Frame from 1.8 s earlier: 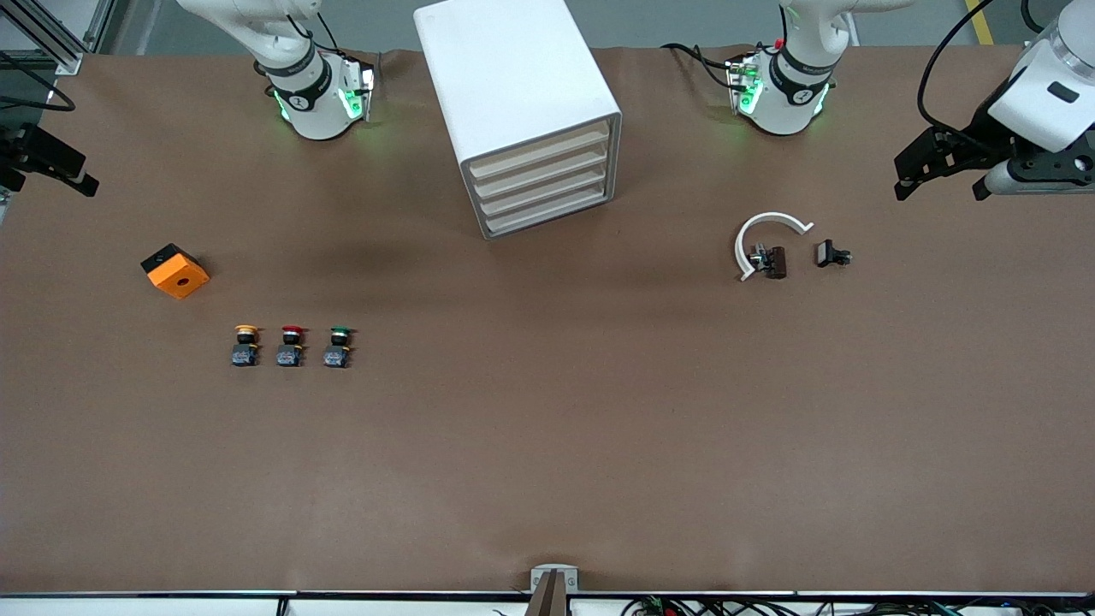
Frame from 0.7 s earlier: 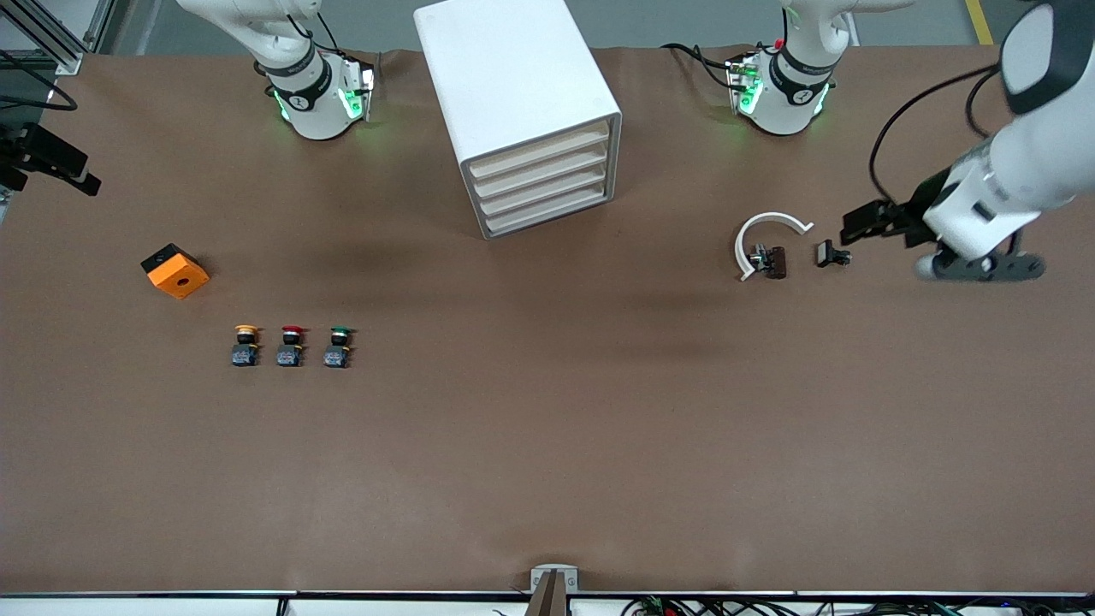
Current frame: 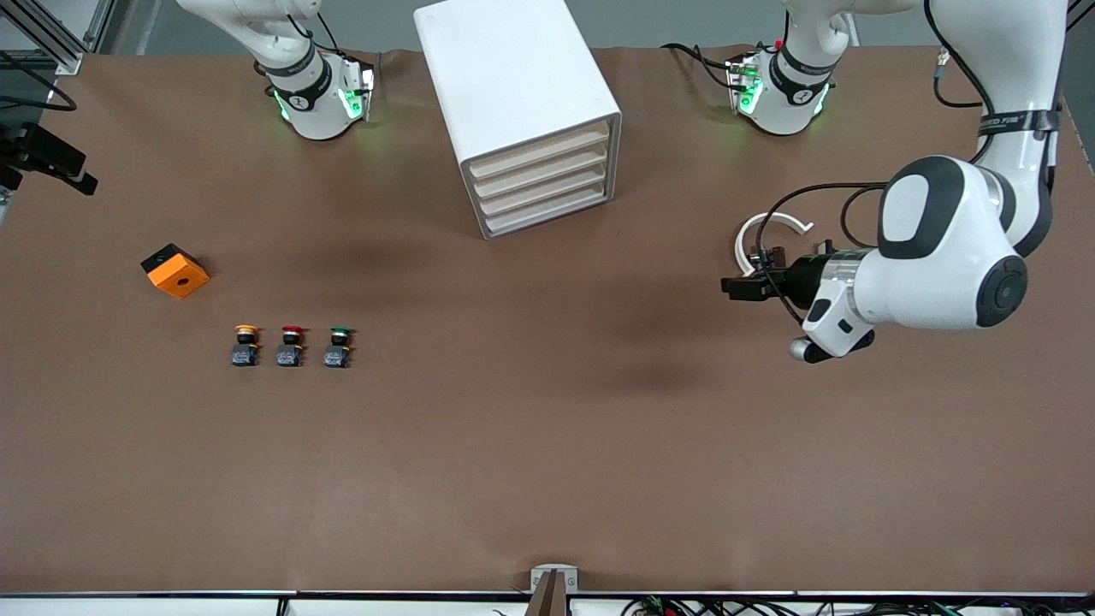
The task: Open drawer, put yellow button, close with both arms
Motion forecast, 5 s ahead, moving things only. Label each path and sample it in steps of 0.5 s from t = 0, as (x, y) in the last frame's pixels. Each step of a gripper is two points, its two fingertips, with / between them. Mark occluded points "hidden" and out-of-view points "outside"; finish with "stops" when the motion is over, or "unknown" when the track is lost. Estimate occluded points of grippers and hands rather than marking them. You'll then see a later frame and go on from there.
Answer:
robot's left gripper: (723, 285)/(766, 275) (678, 263)/(719, 235) (653, 219)/(691, 182) (631, 211)/(655, 171) (626, 201)/(637, 167) (614, 186)/(620, 156) (602, 176)/(606, 154) (591, 162)/(594, 142) (587, 154)/(589, 139) (584, 143)/(585, 137) (584, 142)/(584, 137)
robot's right gripper: (21, 183)/(92, 188) (19, 182)/(91, 187) (20, 182)/(91, 187) (18, 180)/(90, 185) (86, 244)/(145, 250) (81, 267)/(142, 272) (134, 319)/(187, 324) (175, 353)/(224, 354) (197, 364)/(242, 364) (208, 359)/(252, 359) (216, 353)/(260, 352)

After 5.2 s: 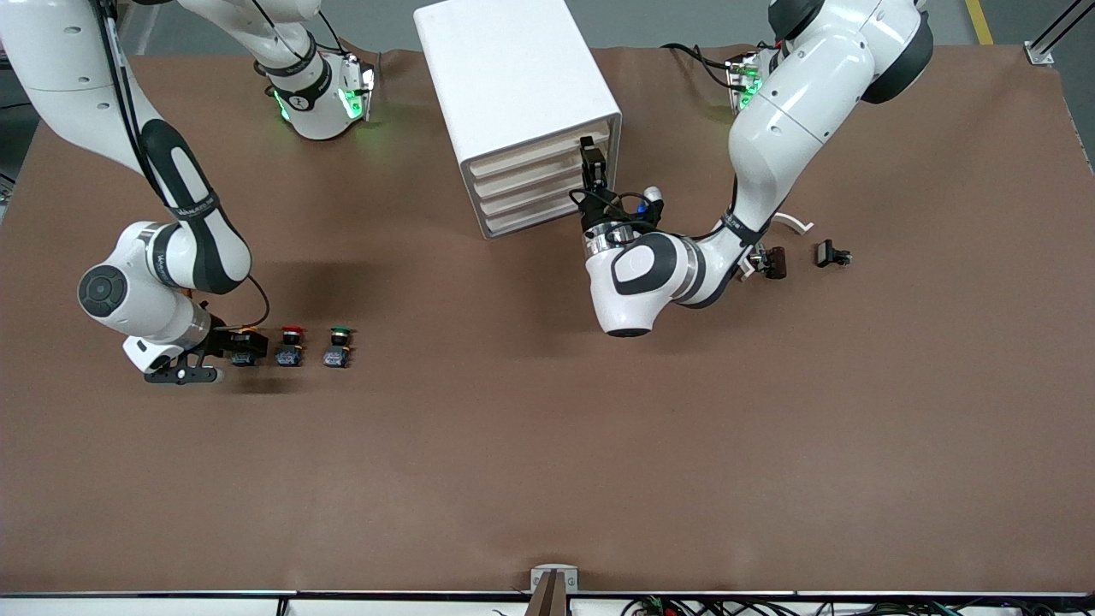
yellow push button: (245, 346) (245, 346) (260, 328) (292, 285) (365, 237) (447, 187) (503, 174) (540, 182) (552, 196) stops
white drawer: (530, 120) (535, 130) (542, 145) (548, 161) (552, 170) stops
robot's left gripper: (584, 142)/(585, 138) (592, 153)/(592, 148) (602, 166)/(603, 161) (614, 186)/(615, 182) (626, 201)/(626, 196) (631, 205)/(632, 200) (647, 219)/(652, 195) (653, 226)/(664, 194) (674, 238)/(704, 199) (699, 236)/(745, 203) (676, 239)/(726, 216)
robot's right gripper: (220, 352)/(261, 352) (240, 355)/(258, 355) (228, 351)/(248, 351) (272, 301)/(293, 307) (338, 237)/(357, 250) (436, 193)/(454, 206) (491, 177)/(509, 190) (524, 186)/(541, 199) (536, 189)/(558, 207) (522, 184)/(561, 214) (414, 225)/(464, 253)

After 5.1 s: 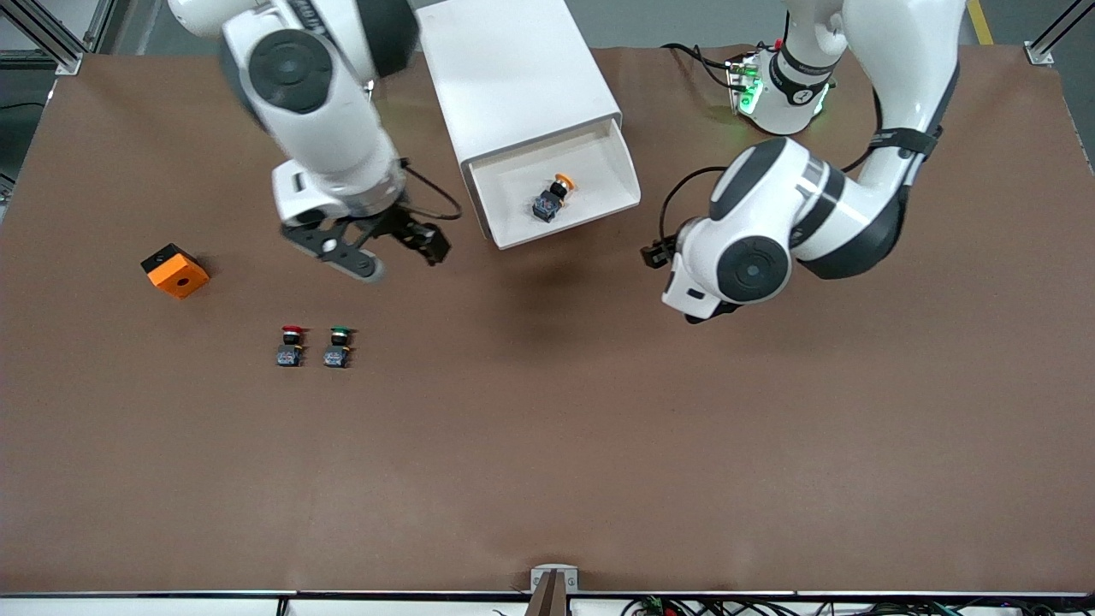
white drawer: (556, 178) (556, 178) (556, 178) (556, 178) (556, 178) (556, 178) (556, 178) (545, 156) (538, 139) (532, 124) (530, 120)
robot's left gripper: (659, 245)/(709, 224) (603, 268)/(650, 246) (572, 255)/(619, 235) (568, 252)/(616, 235) (554, 237)/(604, 224) (553, 243)/(603, 233) (556, 241)/(604, 232) (547, 217)/(595, 207) (538, 199)/(584, 185) (529, 183)/(573, 167) (526, 178)/(569, 161)
robot's right gripper: (382, 233)/(434, 258) (253, 245)/(313, 259) (116, 255)/(181, 254) (57, 251)/(123, 252) (40, 238)/(109, 240) (40, 230)/(108, 232) outside/(51, 191) outside/(60, 184) outside/(66, 177) outside/(72, 164) (11, 163)/(84, 160)

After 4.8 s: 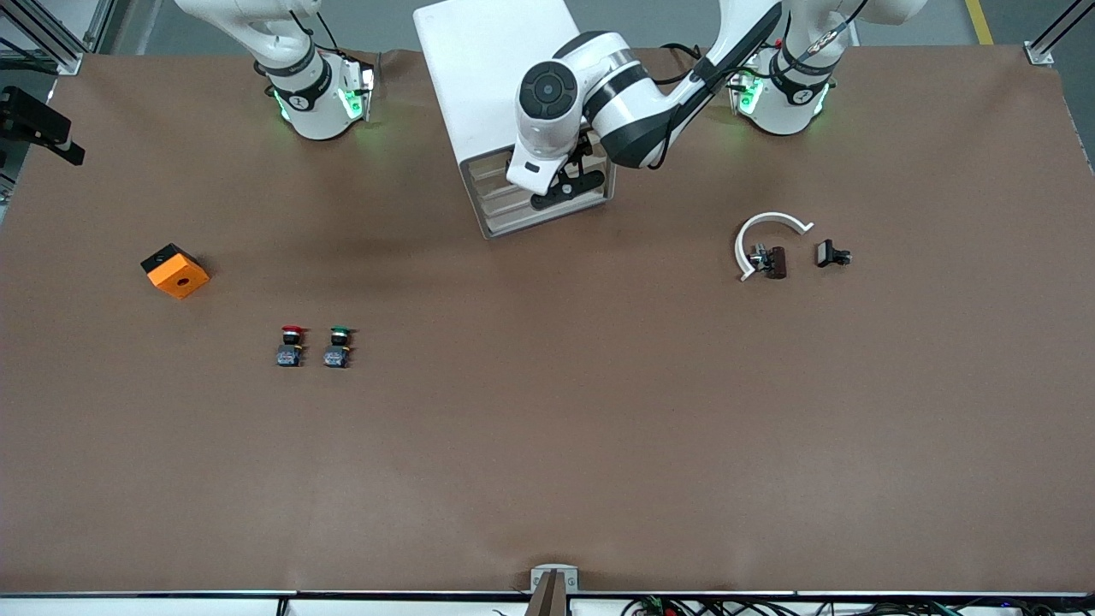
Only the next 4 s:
robot's left gripper: (526, 178)/(569, 161) (526, 178)/(569, 161) (544, 216)/(588, 195) (635, 240)/(686, 223) (740, 216)/(799, 209) (819, 189)/(882, 184) (881, 182)/(946, 178) (918, 169)/(986, 164) (923, 169)/(993, 164)

